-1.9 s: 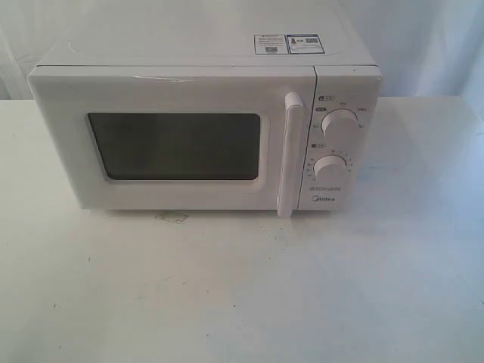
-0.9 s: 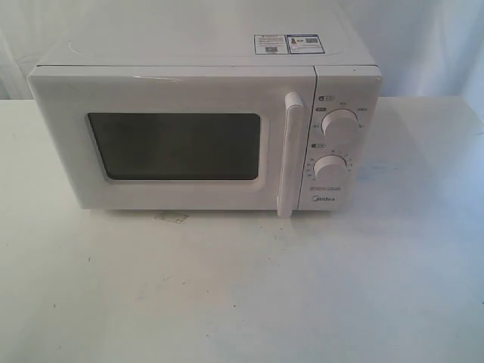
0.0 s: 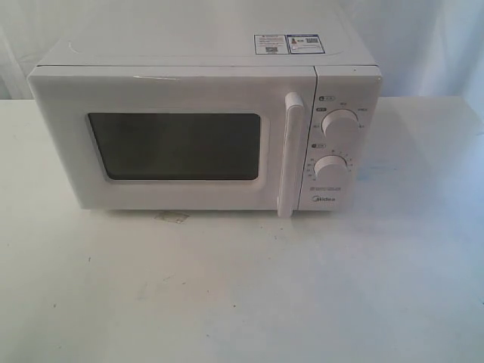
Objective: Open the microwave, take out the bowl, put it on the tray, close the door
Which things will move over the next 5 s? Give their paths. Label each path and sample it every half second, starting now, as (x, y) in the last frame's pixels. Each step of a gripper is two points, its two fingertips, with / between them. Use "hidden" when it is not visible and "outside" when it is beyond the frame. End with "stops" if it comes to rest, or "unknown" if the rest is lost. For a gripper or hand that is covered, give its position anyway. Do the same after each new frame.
white microwave door: (175, 138) (175, 138) (175, 138) (175, 138) (175, 138) (175, 138) (175, 138) (175, 138) (175, 142) (175, 147) (175, 152)
robot's right gripper: outside outside (452, 133)/(452, 133) (275, 222)/(275, 222) (318, 166)/(318, 166) (308, 153)/(308, 153) (297, 149)/(318, 125) (273, 151)/(296, 130) (272, 138)/(290, 125) (266, 165)/(270, 157) (266, 167)/(270, 158)

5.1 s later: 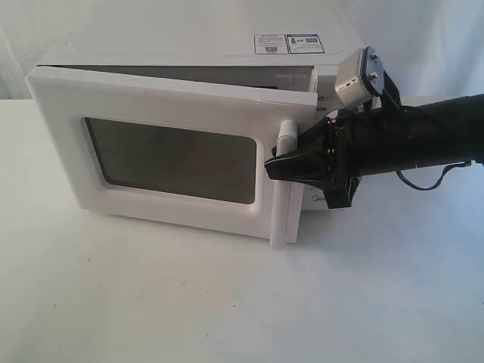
white microwave door: (175, 154) (141, 181) (108, 209) (77, 230) (58, 229) (51, 228) (42, 225) stops
robot's right gripper: (264, 171)/(270, 157) (274, 211)/(284, 192) (264, 207)/(264, 207) (170, 264)/(170, 264) (133, 269)/(133, 269) (47, 302)/(47, 302) (140, 231)/(140, 231) (201, 186)/(201, 186) (187, 170)/(187, 170) (182, 194)/(179, 158) (177, 176)/(178, 133)

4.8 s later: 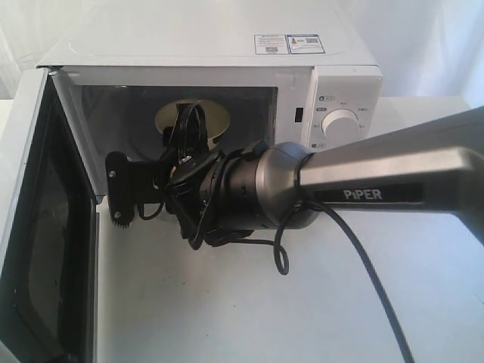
cream bowl: (192, 126) (192, 126) (192, 126) (192, 126) (192, 126) (192, 126) (192, 126) (193, 125) (228, 154) (317, 216) (376, 242)
robot's right gripper: (180, 184)/(178, 141) (185, 173)/(190, 131) (182, 174)/(187, 138) (184, 157)/(191, 122) (182, 162)/(190, 128) (177, 158)/(185, 124) (184, 162)/(190, 135) (187, 148)/(188, 146) (182, 194)/(184, 191) (295, 247)/(297, 244) (332, 277)/(335, 275)

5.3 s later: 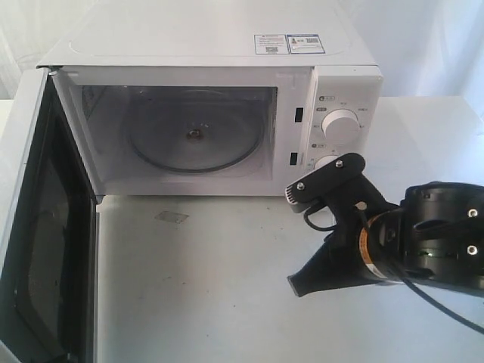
cream bowl: (383, 244) (384, 243) (379, 247) (374, 256) stops
robot's right gripper: (332, 254)/(335, 252) (334, 251)/(337, 249) (334, 258)/(337, 257) (332, 270)/(335, 269) (324, 273)/(336, 266) (310, 260)/(336, 245) (395, 201)/(396, 201) (468, 213)/(469, 213) (465, 206)/(465, 205) (463, 201)/(463, 201) (478, 216)/(478, 216)

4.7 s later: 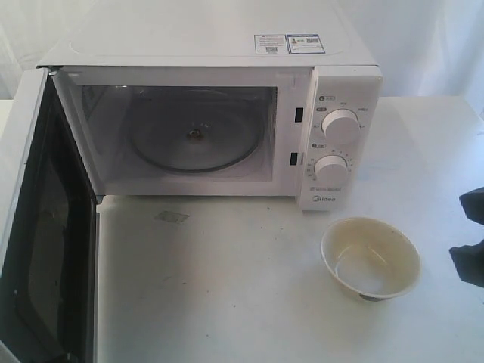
white microwave door: (42, 225) (42, 225) (42, 225) (61, 213) (156, 151) (175, 138) stops
robot's left gripper: outside outside outside outside (108, 3)/(109, 3) (85, 27)/(86, 27) outside outside outside stops
robot's right gripper: (470, 208)/(470, 208) (479, 217)/(479, 217) (475, 213)/(475, 213) (479, 218)/(479, 218) (444, 192)/(444, 192) (263, 139)/(263, 139) (237, 112)/(237, 112) (242, 107)/(242, 107) (255, 137)/(255, 137) (260, 135)/(260, 135) (391, 44)/(391, 44)

